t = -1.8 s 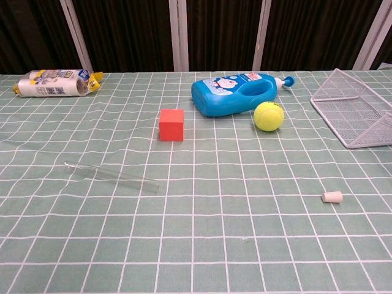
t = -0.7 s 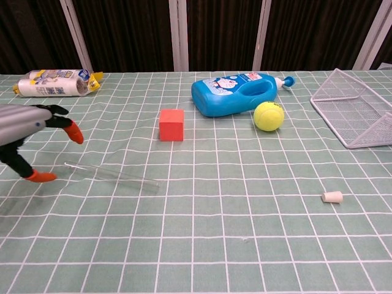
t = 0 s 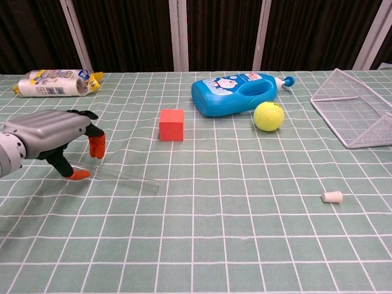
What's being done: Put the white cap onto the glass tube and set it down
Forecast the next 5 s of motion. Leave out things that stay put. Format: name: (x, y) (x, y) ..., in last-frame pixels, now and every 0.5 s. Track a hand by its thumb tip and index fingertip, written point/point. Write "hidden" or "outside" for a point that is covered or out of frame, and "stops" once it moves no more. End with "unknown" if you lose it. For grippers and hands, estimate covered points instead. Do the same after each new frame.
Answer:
clear glass test tube: (111, 176) (112, 176) (113, 176) (118, 169) (124, 148) (117, 121) (100, 92) (89, 89) (92, 86) stops
left robot hand: (89, 174)/(93, 156) (94, 178)/(101, 163) (99, 180)/(107, 168) (106, 171)/(109, 163) (113, 152)/(113, 143) (108, 128)/(113, 117) (91, 102)/(96, 91) (81, 98)/(87, 88) (84, 95)/(90, 85) stops
right robot hand: outside outside outside outside outside outside (373, 193)/(352, 156) (334, 200)/(321, 172) (332, 201)/(324, 180) (333, 202)/(330, 185) (335, 202)/(332, 188)

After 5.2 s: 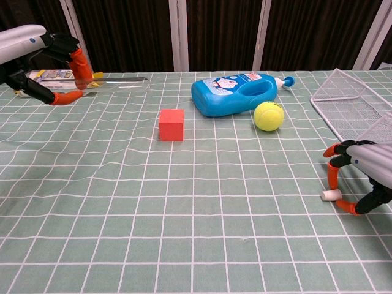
clear glass test tube: (91, 85) (94, 88) (122, 97) (159, 108) (175, 106) (172, 101) (170, 101) (172, 102) (175, 103) (180, 105) (181, 106)
small white cap: (331, 195) (330, 190) (322, 140) (306, 87) (273, 67) (241, 70) (239, 67) (240, 67) (237, 72) (235, 73) (235, 77)
left robot hand: (83, 93)/(89, 82) (85, 96)/(92, 85) (111, 107)/(115, 96) (146, 119)/(147, 109) (166, 116)/(165, 108) (166, 110)/(165, 102) (164, 111)/(162, 104) (166, 113)/(164, 105) (169, 113)/(167, 106) (172, 117)/(171, 109) (175, 116)/(173, 108)
right robot hand: (336, 202)/(333, 189) (336, 195)/(333, 183) (328, 146)/(325, 134) (312, 94)/(309, 80) (279, 73)/(276, 59) (248, 75)/(244, 62) (247, 72)/(243, 59) (247, 72)/(243, 59) (244, 76)/(241, 64) (243, 78)/(239, 65) (243, 81)/(239, 69)

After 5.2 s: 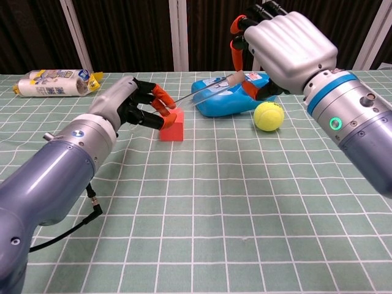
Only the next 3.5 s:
clear glass test tube: (181, 105) (183, 105) (187, 105) (183, 118) (171, 140) (155, 160) (150, 173) (150, 175)
small white cap: (235, 78) (236, 82) (240, 87) (237, 112) (228, 144) (209, 168) (204, 176) (204, 177)
left robot hand: (176, 115)/(174, 107) (177, 115)/(176, 108) (179, 115)/(178, 107) (174, 127)/(174, 119) (164, 146)/(166, 138) (147, 161)/(150, 152) (129, 166)/(134, 147) (62, 152)/(74, 97)
right robot hand: (243, 83)/(239, 70) (242, 87)/(237, 75) (249, 90)/(232, 51) (270, 87)/(247, 30) (293, 80)/(273, 22) (302, 76)/(284, 16) (314, 75)/(297, 12) outside

